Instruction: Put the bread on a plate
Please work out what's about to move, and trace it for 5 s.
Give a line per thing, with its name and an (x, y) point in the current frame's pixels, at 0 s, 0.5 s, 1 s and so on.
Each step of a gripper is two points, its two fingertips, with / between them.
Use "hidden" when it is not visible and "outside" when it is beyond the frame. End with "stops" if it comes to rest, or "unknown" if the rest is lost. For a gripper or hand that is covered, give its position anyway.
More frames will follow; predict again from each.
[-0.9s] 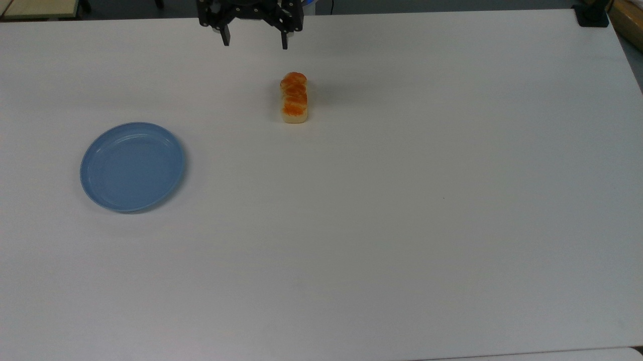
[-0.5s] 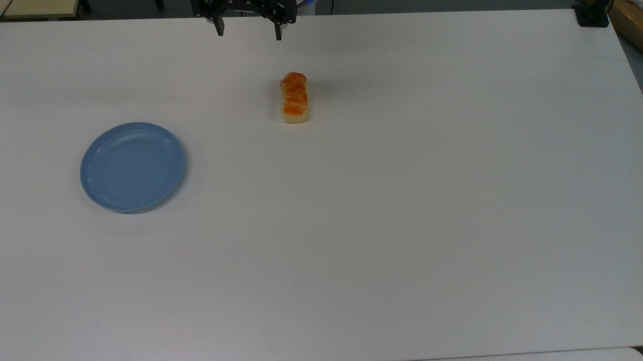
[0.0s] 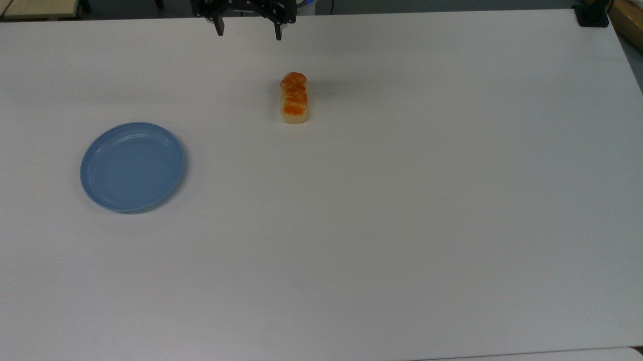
golden bread roll: (294, 97) (294, 97) (294, 97) (294, 97) (294, 98) (279, 95) (210, 80) (135, 130) (128, 158) (129, 166) (130, 167)
gripper: (222, 33)/(275, 36) (229, 40)/(281, 43) (265, 65)/(312, 64) (279, 87)/(321, 85) (278, 92)/(316, 90) (286, 99)/(299, 99) (204, 74)/(216, 76) (133, 129)/(146, 133) (119, 151)/(143, 161) (100, 138)/(143, 156) (150, 35)/(202, 46)

